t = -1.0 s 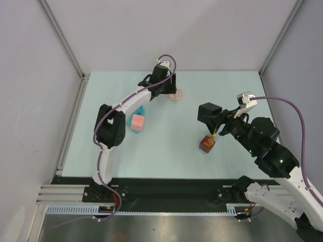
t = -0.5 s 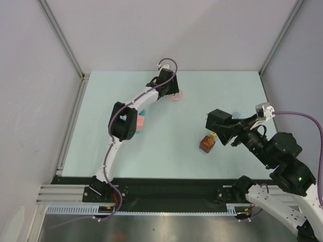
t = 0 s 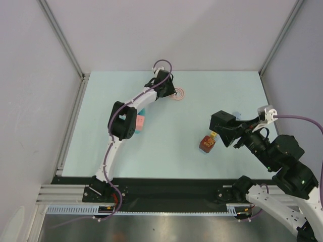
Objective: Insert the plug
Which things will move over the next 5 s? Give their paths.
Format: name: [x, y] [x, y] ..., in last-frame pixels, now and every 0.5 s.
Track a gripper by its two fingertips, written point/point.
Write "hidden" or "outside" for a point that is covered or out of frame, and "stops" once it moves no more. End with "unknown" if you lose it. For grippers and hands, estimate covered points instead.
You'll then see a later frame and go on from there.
pink round power socket: hidden hidden [177, 100] [177, 100] [177, 101] [176, 112] [177, 119] stops
black cube plug adapter: [222, 122] [224, 122] [226, 123] [226, 124] [225, 124] [217, 122] [203, 115] [193, 111] [188, 113] [183, 115] [182, 118]
robot's left gripper: [169, 94]/[175, 92] [176, 102]/[179, 101] [189, 115]/[196, 114] [172, 80]/[179, 79] [172, 93]/[178, 92] [170, 109]/[176, 107] [158, 66]/[172, 64] [129, 93]/[146, 95] [122, 105]/[139, 109] stops
robot's right gripper: [216, 125]/[227, 120] [218, 124]/[229, 120] [220, 125]/[231, 121] [220, 127]/[230, 123] [219, 127]/[229, 123] [215, 124]/[227, 122] [197, 115]/[208, 112] [192, 112]/[202, 109] [176, 115]/[185, 110] [179, 117]/[188, 112] [179, 120]/[187, 115]

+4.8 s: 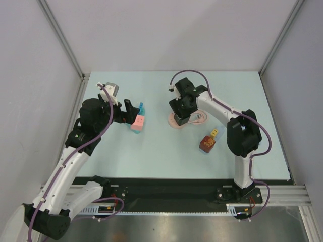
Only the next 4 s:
robot's left gripper: [122, 105]/[139, 109] [122, 105]/[139, 109] [122, 105]/[139, 109] [122, 104]/[139, 109] [122, 105]/[139, 109] [121, 104]/[138, 109] [121, 104]/[138, 109] [123, 105]/[140, 109] [130, 105]/[144, 114]
robot's right gripper: [179, 120]/[188, 115] [178, 120]/[187, 115] [180, 123]/[189, 117] [179, 123]/[188, 118] [178, 124]/[187, 119] [177, 123]/[185, 118] [173, 121]/[186, 113] [178, 110]/[194, 103] [194, 113]/[211, 111]

